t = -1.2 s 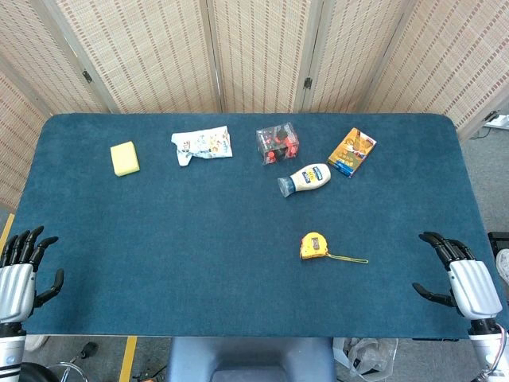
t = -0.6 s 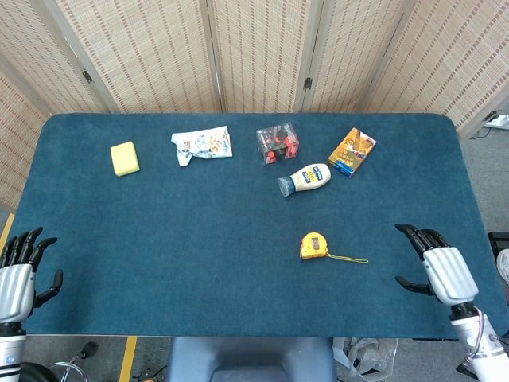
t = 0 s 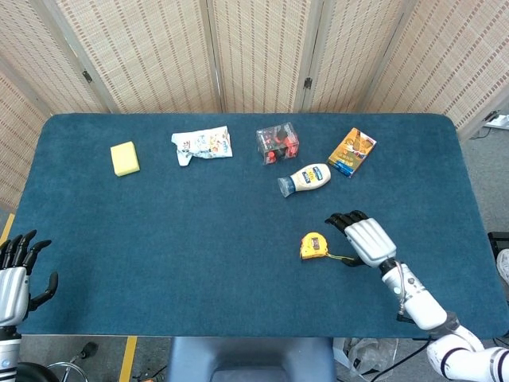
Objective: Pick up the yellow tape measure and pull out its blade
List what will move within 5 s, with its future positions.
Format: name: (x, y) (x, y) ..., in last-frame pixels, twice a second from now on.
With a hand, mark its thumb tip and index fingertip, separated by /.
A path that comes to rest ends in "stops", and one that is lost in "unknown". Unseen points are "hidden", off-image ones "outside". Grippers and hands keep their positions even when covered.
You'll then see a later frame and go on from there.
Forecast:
yellow tape measure: (314, 246) (314, 246) (311, 245) (294, 240) (252, 228) (219, 221) (206, 219) (198, 219) stops
left robot hand: (55, 273)/(51, 242) (55, 274)/(51, 242) (56, 271)/(52, 240) (66, 260)/(63, 228) (114, 239)/(111, 199) (159, 230)/(152, 184) (177, 231)/(168, 187) (185, 234)/(173, 191) (188, 232)/(175, 190) (189, 231)/(176, 190) (184, 229)/(170, 189)
right robot hand: (342, 259)/(325, 221) (324, 258)/(307, 227) (317, 259)/(303, 231) (301, 254)/(287, 225) (258, 244)/(246, 214) (223, 237)/(213, 207) (210, 235)/(201, 205) (202, 234)/(194, 205) stops

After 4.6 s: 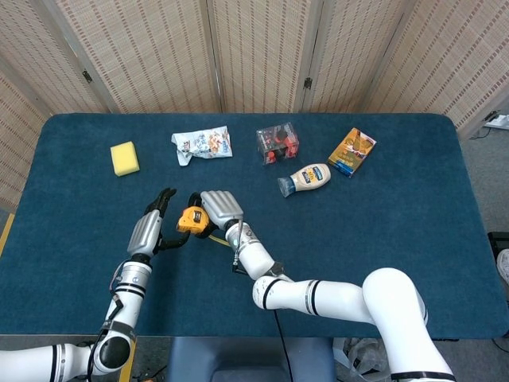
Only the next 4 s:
yellow tape measure: (193, 220) (195, 220) (196, 219) (197, 219) (198, 219) (199, 217) (204, 216) (229, 211) (250, 208)
left robot hand: (189, 231)/(176, 190) (183, 228)/(169, 189) (179, 223)/(164, 187) (175, 220)/(161, 186) (171, 218)/(165, 196) (165, 215)/(169, 213) (162, 213)/(166, 213) (145, 212)/(149, 209) (132, 210)/(135, 207)
right robot hand: (197, 235)/(189, 205) (199, 235)/(191, 205) (200, 234)/(192, 205) (201, 234)/(194, 205) (202, 234)/(194, 204) (203, 232)/(196, 203) (208, 231)/(200, 201) (233, 227)/(226, 197) (254, 224)/(246, 193)

